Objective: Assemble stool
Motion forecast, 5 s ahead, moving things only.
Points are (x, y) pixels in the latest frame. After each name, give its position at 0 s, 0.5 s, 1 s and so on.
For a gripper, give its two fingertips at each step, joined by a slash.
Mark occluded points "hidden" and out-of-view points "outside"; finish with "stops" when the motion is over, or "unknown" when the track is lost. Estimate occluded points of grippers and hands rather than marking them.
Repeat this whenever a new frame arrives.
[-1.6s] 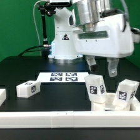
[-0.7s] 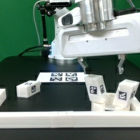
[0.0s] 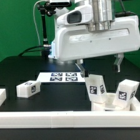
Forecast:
white tagged stool leg: (96, 90) (96, 90) (96, 90) (94, 90) (94, 90) (96, 90) (98, 90) (100, 90) (101, 90) (102, 90) (102, 91)
white tagged stool leg: (125, 95) (125, 95) (125, 95) (123, 95) (122, 95) (123, 95) (124, 95) (125, 95) (124, 96) (122, 97) (121, 97)
round white stool seat: (111, 105) (111, 105) (111, 105) (108, 105) (107, 105) (108, 105) (109, 105) (111, 105) stops
gripper: (88, 77)/(113, 72) (87, 78)/(109, 73) (84, 83)/(104, 77) (88, 83)/(100, 80) (89, 83)/(100, 80) (91, 82)/(104, 81) (92, 81)/(105, 82) (94, 81)/(105, 82) (95, 81)/(103, 83) (100, 80)/(101, 84) (103, 80)/(100, 84)

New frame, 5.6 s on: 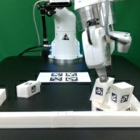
gripper: (108, 73)/(105, 81) (103, 75)/(112, 81) (103, 76)/(126, 78) (100, 77)/(127, 77) (91, 78)/(117, 74) (86, 75)/(108, 72) (91, 77)/(110, 73) (91, 83)/(110, 79) (93, 84)/(112, 81) (95, 84)/(106, 82) (93, 84)/(105, 83)

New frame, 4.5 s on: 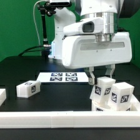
white tagged stool leg: (103, 91) (102, 91) (101, 91) (99, 91) (98, 90) (97, 89) (97, 89) (98, 88) (102, 87) (104, 87) (105, 87)
white tagged stool leg: (121, 97) (120, 97) (120, 98) (119, 98) (118, 98) (116, 98) (114, 98) (110, 98) (105, 97) (102, 97) (102, 97)
gripper: (95, 84)/(106, 82) (93, 84)/(105, 83) (93, 84)/(106, 84) (93, 83)/(106, 84) (96, 82)/(106, 83) (99, 82)/(104, 84) (102, 81)/(102, 84) (106, 81)/(101, 84) (111, 81)/(104, 84) (113, 81)/(104, 84) (117, 78)/(102, 83)

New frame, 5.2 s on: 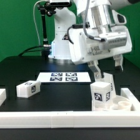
gripper: (117, 73)/(102, 78) (113, 66)/(104, 69) (111, 66)/(119, 67) (108, 67)/(123, 66) (112, 67)/(138, 64) (111, 67)/(138, 64) (108, 68)/(130, 66) (106, 69)/(126, 66) (106, 71)/(125, 67) (105, 72)/(124, 68) (96, 79)/(116, 75)

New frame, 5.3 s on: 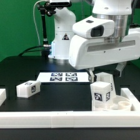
white tagged stool leg: (102, 96) (101, 96) (97, 95) (88, 93) (87, 92) stops
round white stool seat: (112, 105) (110, 105) (108, 105) (103, 105) (101, 105) stops
gripper: (95, 81)/(115, 77) (100, 80)/(110, 78) (99, 79)/(112, 79) (100, 79)/(113, 80) (100, 78)/(115, 81) (71, 65)/(95, 67) (54, 70)/(77, 73) (37, 74)/(59, 77) (17, 78)/(36, 82) (16, 75)/(34, 80) outside/(17, 77)

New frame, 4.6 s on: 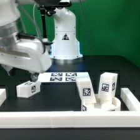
white tagged stool leg: (29, 89) (29, 89) (29, 89) (29, 89) (29, 89) (29, 89) (29, 89) (29, 89) (28, 88) (30, 85) (42, 73)
gripper: (11, 75)/(29, 80) (0, 72)/(17, 77) (3, 72)/(18, 78) (10, 76)/(26, 82) (15, 79)/(31, 84) (17, 81)/(33, 85) (19, 83)/(35, 87) (18, 86)/(34, 91) (21, 89)/(30, 91) (22, 88)/(30, 91) (43, 70)/(52, 73)

